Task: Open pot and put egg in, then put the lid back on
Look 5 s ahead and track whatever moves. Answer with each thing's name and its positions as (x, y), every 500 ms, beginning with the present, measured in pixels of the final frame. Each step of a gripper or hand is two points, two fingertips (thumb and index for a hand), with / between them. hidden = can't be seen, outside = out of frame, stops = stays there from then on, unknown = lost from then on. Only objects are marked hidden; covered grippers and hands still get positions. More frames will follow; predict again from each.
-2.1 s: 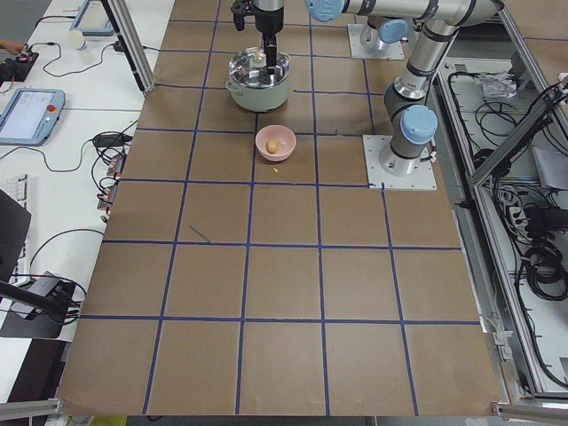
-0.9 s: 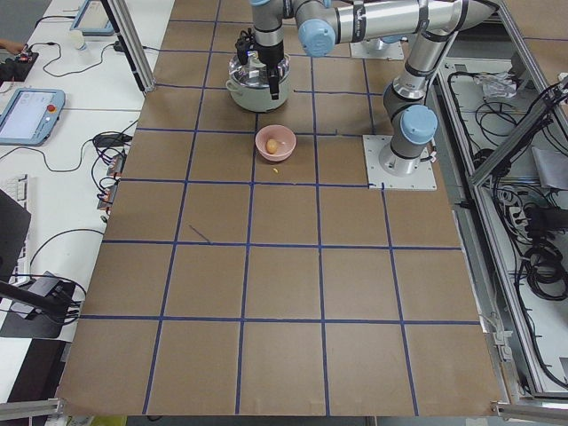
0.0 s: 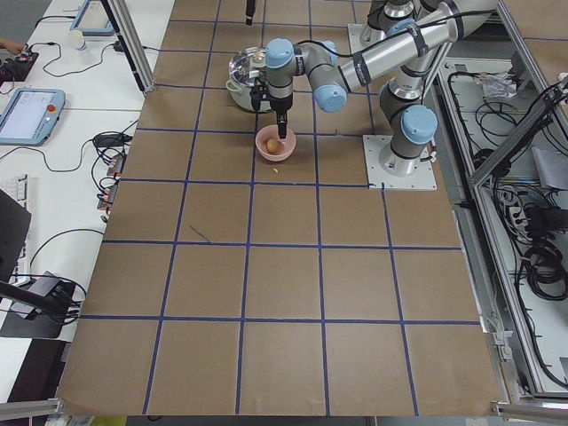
glass pot lid: (258, 67) (258, 67) (258, 67) (258, 66) (258, 66) (257, 66) (255, 43) (252, 17) (255, 4) (259, 1) (259, 1)
human hand: (22, 51)/(29, 50) (22, 51)/(29, 50) (22, 51)/(29, 50) (22, 51)/(29, 50) (22, 51)/(29, 50) (22, 51)/(29, 50) (16, 48)/(24, 45) (9, 44)/(17, 40) (38, 43)/(48, 34) (70, 45)/(83, 29) outside
robot's left gripper: (283, 138)/(282, 119) (274, 148)/(277, 130) (274, 154)/(281, 137) (274, 155)/(280, 142) (273, 155)/(279, 142) (270, 155)/(281, 142) (269, 154)/(283, 142) (267, 155)/(284, 144) (266, 153)/(283, 145) (266, 153)/(282, 146) (267, 154)/(279, 148)
robot's right gripper: (248, 26)/(251, 15) (253, 47)/(257, 35) (254, 58)/(258, 46) (256, 64)/(259, 51) (257, 65)/(260, 55) (257, 65)/(259, 58) (255, 48)/(256, 42) (249, 13)/(251, 8) outside outside outside

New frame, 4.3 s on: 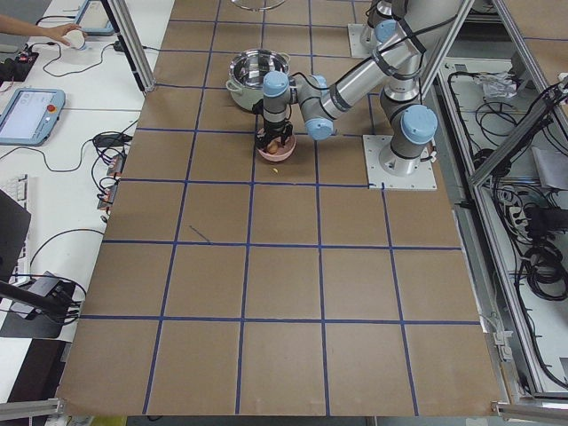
brown egg: (272, 147) (272, 148) (272, 148) (273, 148) (273, 147) (274, 145) (268, 138) (263, 130) (258, 103) (253, 77) hidden
white cup: (76, 39) hidden hidden hidden hidden hidden hidden hidden hidden (51, 33) (59, 36)
human hand: (70, 45)/(83, 29) outside outside outside outside outside outside outside outside (47, 39)/(56, 26) outside
robot's left gripper: (265, 153)/(283, 145) (267, 154)/(280, 148) (267, 154)/(279, 148) (266, 152)/(280, 146) (267, 152)/(280, 145) (269, 152)/(279, 147) (265, 150)/(275, 145) (258, 138)/(267, 132) (248, 105)/(255, 98) (247, 84)/(250, 77) (245, 82)/(248, 75)

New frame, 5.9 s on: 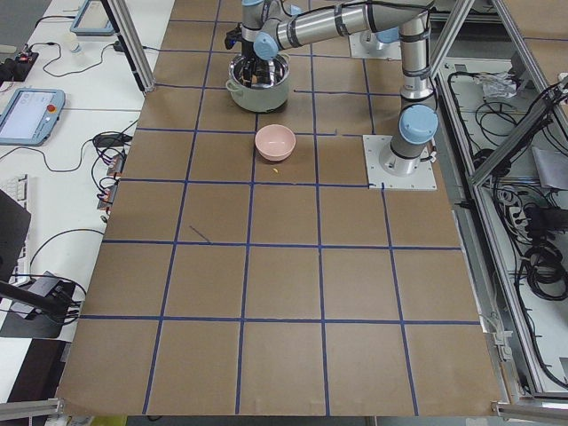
glass pot lid: (260, 1) (260, 1) (259, 5) (257, 13) (256, 39) (255, 56) (256, 61) stops
robot's left gripper: (249, 88)/(252, 81) (244, 84)/(251, 74) (241, 83)/(245, 69) (258, 84)/(257, 65) (266, 74)/(264, 56) stops
robot's right gripper: outside outside outside (262, 7)/(263, 0) (256, 36)/(258, 30) (254, 54)/(256, 48) (257, 62)/(259, 55) stops

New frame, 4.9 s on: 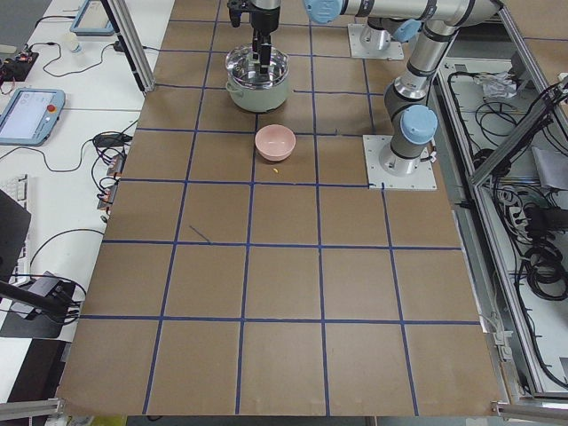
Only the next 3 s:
robot's right gripper: (256, 61)/(257, 54) (254, 61)/(256, 52) (250, 52)/(252, 42) (250, 19)/(252, 7) outside outside outside

